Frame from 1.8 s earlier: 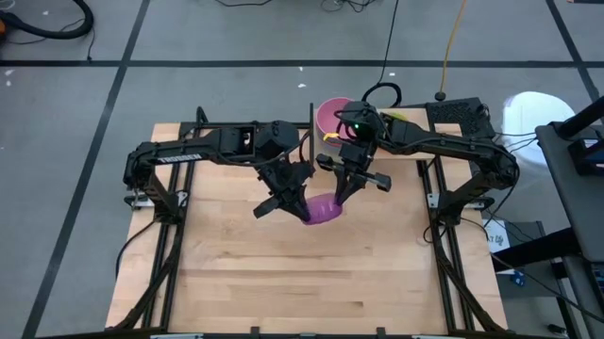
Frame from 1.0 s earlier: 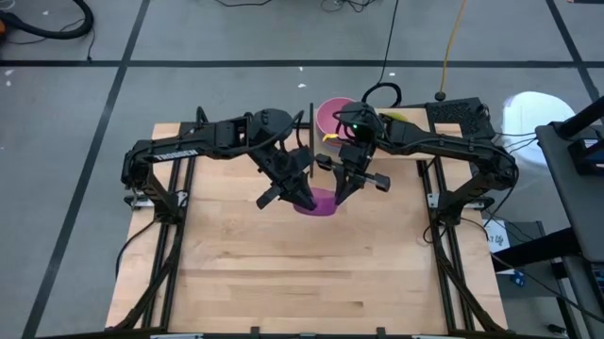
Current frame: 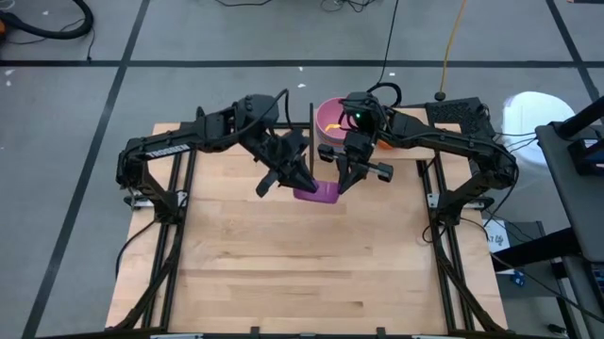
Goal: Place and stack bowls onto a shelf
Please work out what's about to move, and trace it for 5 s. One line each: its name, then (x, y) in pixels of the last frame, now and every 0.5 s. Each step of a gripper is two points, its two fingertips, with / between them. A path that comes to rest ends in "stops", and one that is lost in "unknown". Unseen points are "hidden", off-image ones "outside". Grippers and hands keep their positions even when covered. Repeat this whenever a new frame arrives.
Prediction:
translucent purple bowl: (316, 191) (316, 191) (317, 192) (320, 188) (333, 147) (385, 115) (396, 116) (391, 122) stops
robot's left gripper: (316, 186)/(314, 188) (315, 188)/(313, 191) (311, 191)/(311, 192) (317, 180)/(310, 189) (310, 170)/(303, 181) (299, 159)/(290, 171) (297, 159)/(288, 171) (297, 159)/(288, 171) (295, 163)/(287, 175) (260, 137)/(255, 151) (205, 129)/(205, 140)
robot's right gripper: (341, 197)/(341, 197) (340, 196)/(340, 196) (340, 195)/(340, 195) (341, 195)/(341, 195) (341, 158)/(341, 158) (386, 134)/(386, 134) (394, 128)/(394, 128) (386, 133)/(386, 133) (385, 135)/(386, 131) (391, 136)/(392, 129) (418, 133)/(420, 126)

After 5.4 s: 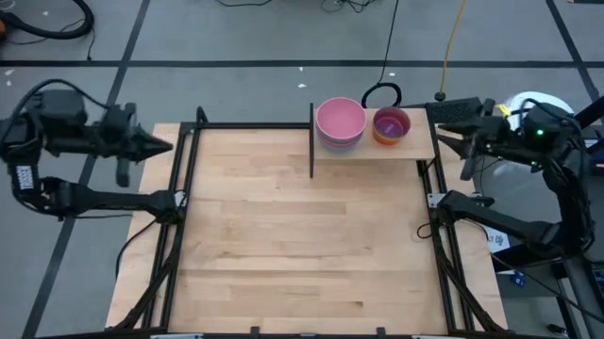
robot's left gripper: (179, 146)/(179, 146) (134, 162)/(133, 164) (98, 171)/(98, 174) (82, 177)/(82, 180) (73, 199)/(73, 202) (76, 214)/(75, 217) (119, 233)/(118, 236) (178, 215)/(177, 217) (207, 215)/(205, 217) (212, 233)/(210, 234) (224, 230)/(223, 232)
robot's right gripper: (431, 133)/(434, 125) (458, 137)/(461, 129) (468, 154)/(471, 147) (479, 170)/(481, 162) (470, 172)/(472, 165) (432, 164)/(433, 157) (418, 169)/(418, 161) (414, 175)/(414, 168) (410, 180)/(408, 173) (401, 190)/(398, 183) (393, 196)/(390, 190)

